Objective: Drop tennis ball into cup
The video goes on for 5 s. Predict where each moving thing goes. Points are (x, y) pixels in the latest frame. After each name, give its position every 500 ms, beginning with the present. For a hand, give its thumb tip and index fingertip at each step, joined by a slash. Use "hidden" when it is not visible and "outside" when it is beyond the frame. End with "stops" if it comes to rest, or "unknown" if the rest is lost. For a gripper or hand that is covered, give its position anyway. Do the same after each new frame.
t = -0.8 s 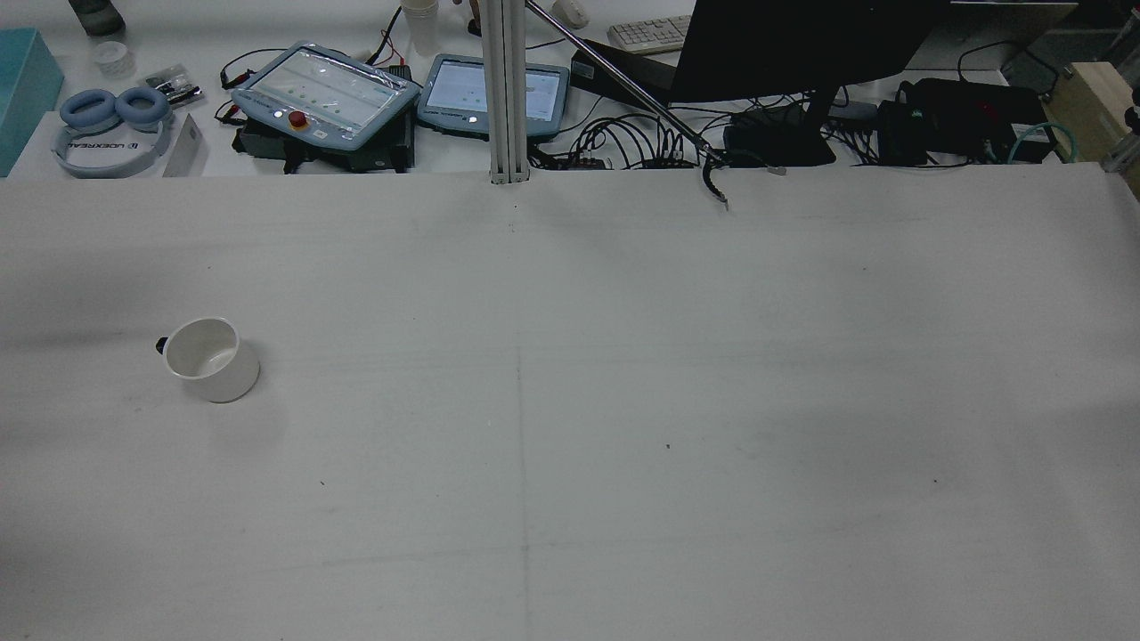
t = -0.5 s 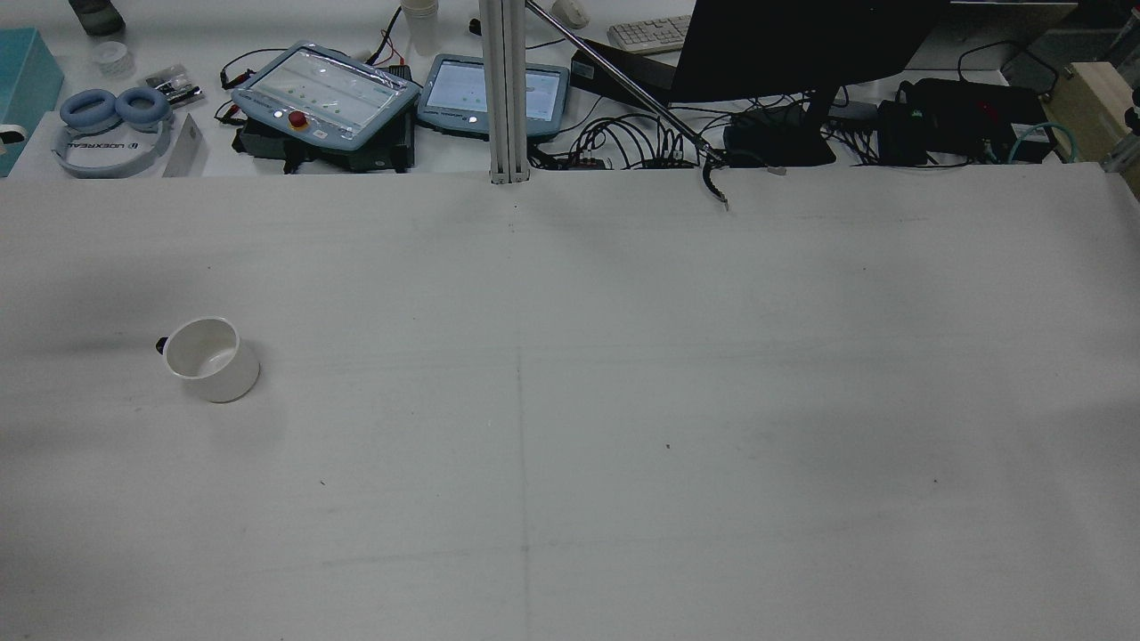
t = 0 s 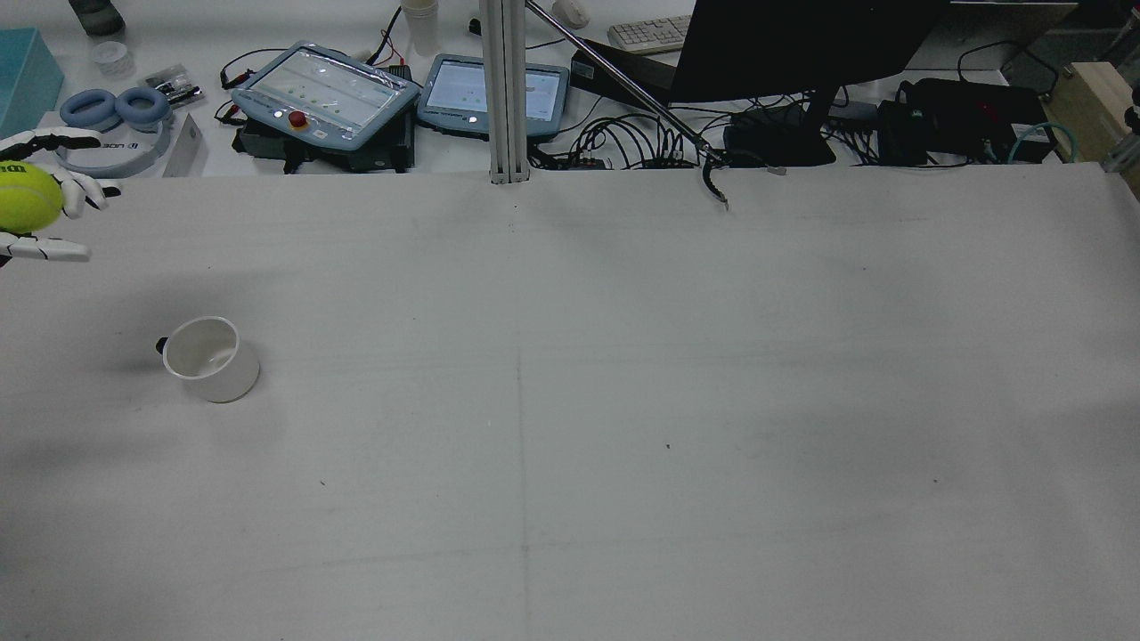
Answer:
yellow tennis ball: (18, 196) (77, 222) (113, 242) (145, 264) (166, 280) (170, 289) (165, 293) (175, 322) (188, 357) (196, 377) (196, 377)
robot hand: (89, 253)/(100, 142) (142, 277)/(155, 172) (175, 297)/(191, 193) (203, 318)/(219, 216) (220, 335)/(237, 234) (221, 345)/(239, 239) (213, 345)/(231, 231) (204, 333)/(224, 220) (194, 318)/(216, 208) (126, 263)/(154, 147) outside

